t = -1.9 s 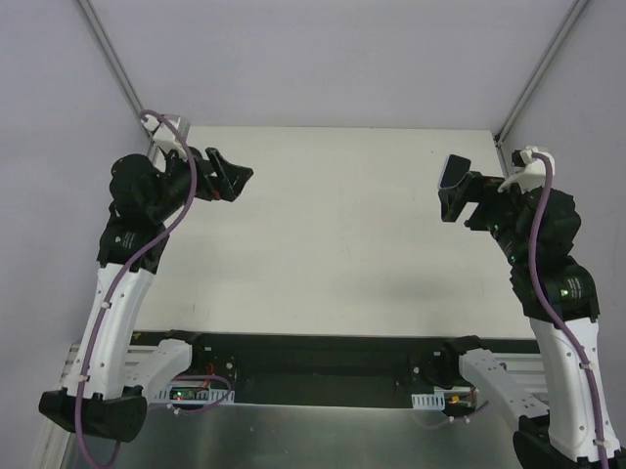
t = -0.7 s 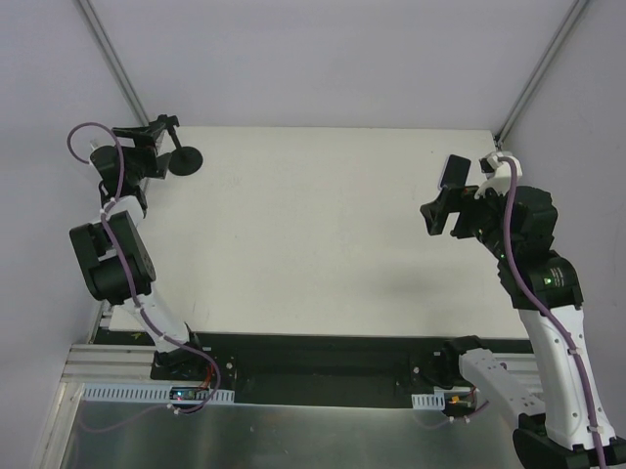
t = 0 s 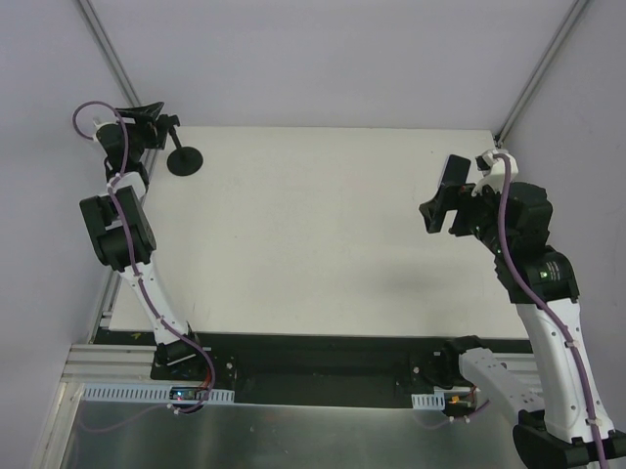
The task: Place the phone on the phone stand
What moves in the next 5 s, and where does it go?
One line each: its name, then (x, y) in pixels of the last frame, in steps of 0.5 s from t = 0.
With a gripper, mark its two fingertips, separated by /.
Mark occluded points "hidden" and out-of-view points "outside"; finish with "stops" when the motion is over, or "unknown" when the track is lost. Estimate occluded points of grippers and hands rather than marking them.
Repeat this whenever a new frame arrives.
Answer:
black phone stand: (180, 150) (205, 161) (258, 184) (273, 191) stops
robot's left gripper: (165, 121)/(159, 102) (173, 125)/(171, 116) (256, 147)/(256, 138) (270, 160)/(270, 151) (278, 178)/(276, 154) (263, 195)/(272, 172) (264, 176)/(284, 170) (265, 194)/(286, 191) (266, 198)/(287, 195) (269, 201)/(289, 197) (271, 203)/(290, 199)
robot's right gripper: (423, 205)/(460, 202) (423, 203)/(460, 200) (417, 202)/(452, 201) (412, 204)/(447, 204) (407, 202)/(439, 205) (386, 200)/(415, 210) (376, 181)/(407, 181) (415, 168)/(445, 178) (435, 146)/(456, 167) (455, 158)/(471, 180) (450, 155)/(464, 178)

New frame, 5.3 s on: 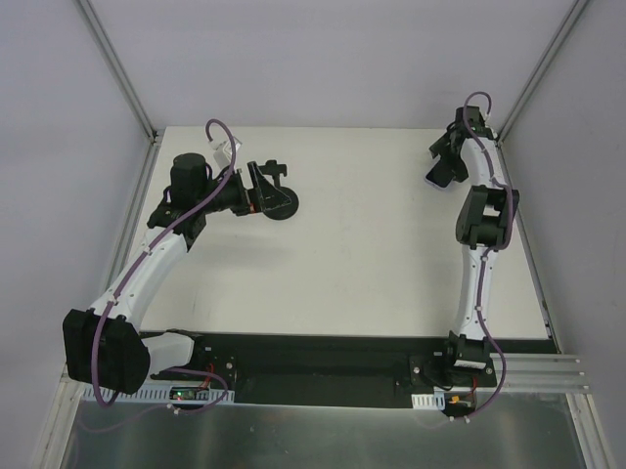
black smartphone: (444, 170) (441, 169) (430, 165) (409, 161) (399, 160) (393, 160) (385, 160) (373, 160) stops
robot's right gripper: (437, 158)/(456, 178) (429, 165)/(451, 180) (431, 167)/(448, 177) (397, 163)/(415, 165) (392, 154)/(399, 156) (405, 140)/(422, 161) (396, 140)/(407, 161) (374, 155)/(381, 167) (373, 171)/(374, 172) (363, 183)/(363, 183) (369, 153)/(373, 160)

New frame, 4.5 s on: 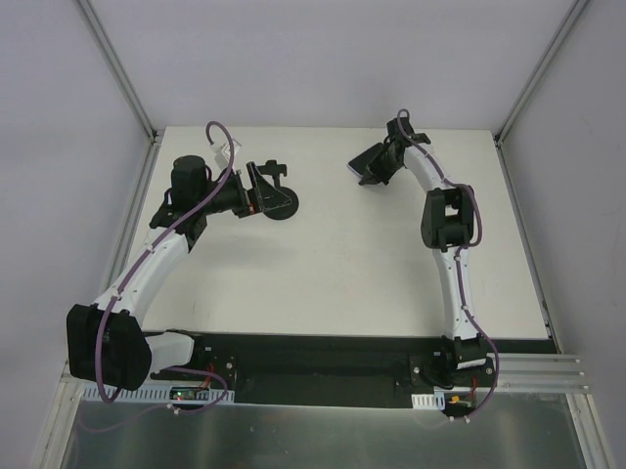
black smartphone: (369, 160) (369, 160) (369, 160) (360, 163) (338, 177) (324, 186) (321, 188) (318, 192) (314, 198) stops
robot's right gripper: (361, 184)/(361, 184) (372, 149)/(375, 156) (399, 127)/(401, 131) (374, 140)/(375, 145) (359, 161)/(362, 166) (336, 199)/(343, 208) (334, 145)/(348, 162) (310, 172)/(328, 187) (303, 203)/(331, 205) (306, 212)/(335, 211) (306, 215)/(333, 211)

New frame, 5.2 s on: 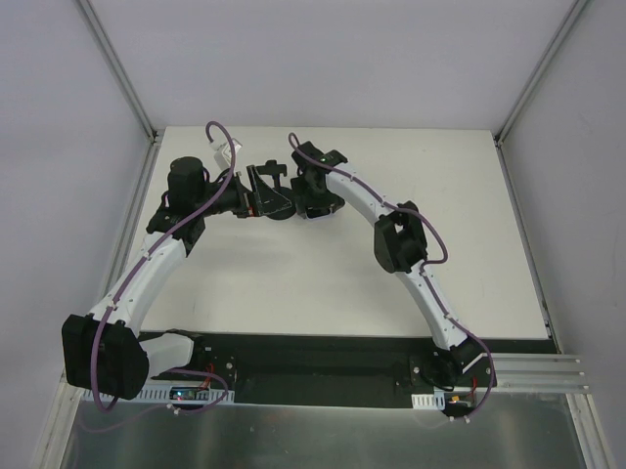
black smartphone: (315, 198) (323, 212) (337, 238) (336, 246) (330, 241) (332, 235) stops
robot's right gripper: (307, 217)/(333, 211) (311, 219)/(333, 215) (333, 264)/(357, 258) (316, 251)/(345, 242) (321, 244)/(340, 238) (338, 245)/(341, 244) (313, 229)/(342, 220) (313, 229)/(343, 223) (317, 235)/(346, 230) (321, 235)/(343, 231) (323, 237)/(346, 232)

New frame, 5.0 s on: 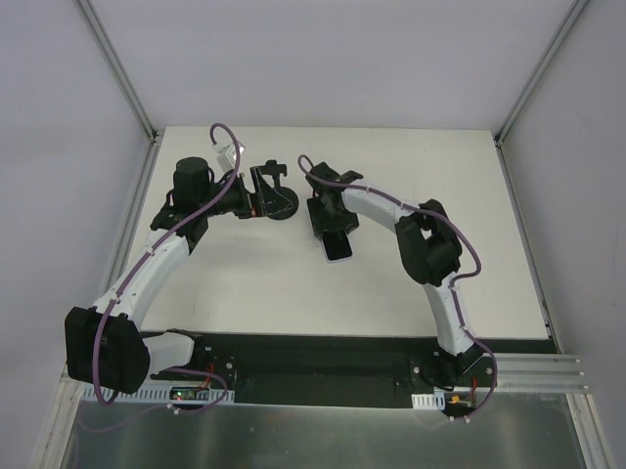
black smartphone: (335, 238) (343, 234) (336, 233) (315, 233) (298, 215) (296, 213) (305, 204) (328, 205) (334, 232) (332, 246) (326, 233)
robot's left gripper: (275, 204)/(292, 202) (275, 204)/(293, 202) (299, 221)/(314, 221) (315, 233)/(317, 233) (290, 206)/(292, 206) (287, 213)/(289, 213) (291, 207)/(295, 207) (263, 200)/(288, 208) (319, 221)/(332, 232) (340, 247)/(340, 248) (327, 227)/(328, 229)
robot's right gripper: (323, 237)/(346, 232) (329, 231)/(351, 222) (324, 237)/(342, 218) (311, 249)/(326, 226) (321, 244)/(346, 232) (304, 221)/(308, 222) (308, 208)/(308, 208) (333, 210)/(332, 209) (341, 237)/(341, 236) (342, 254)/(342, 252) (322, 257)/(325, 243)

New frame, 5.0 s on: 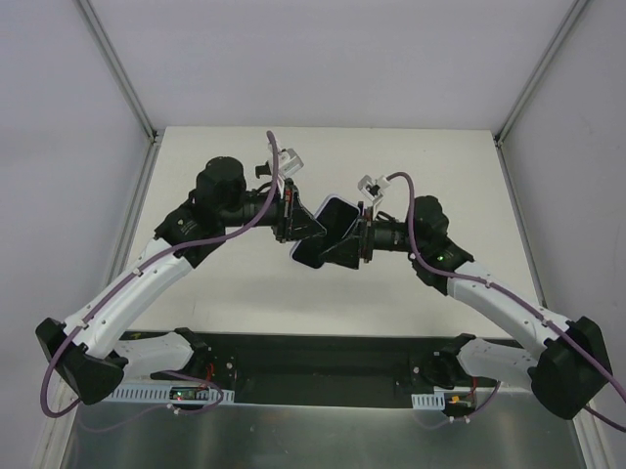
black smartphone: (326, 232) (329, 228) (328, 238) (324, 239) (322, 241) (320, 242) (314, 240) (236, 201) (218, 215) stops
robot's left gripper: (327, 227)/(328, 229) (322, 214)/(330, 229) (320, 212)/(323, 220) (326, 219)/(327, 223) (330, 221)/(332, 224) (335, 222)/(336, 224) (329, 219)/(330, 221) (235, 174)/(239, 174) (214, 191)/(217, 190) (216, 195)/(220, 195) (217, 196)/(221, 195)
robot's right gripper: (318, 255)/(321, 244) (312, 244)/(312, 243) (314, 255)/(314, 254) (311, 257)/(311, 256) (309, 258)/(309, 256) (307, 260)/(307, 258) (306, 262)/(306, 250) (299, 217)/(321, 207) (287, 189)/(308, 183) (278, 169)/(294, 164) (282, 169)/(287, 167)

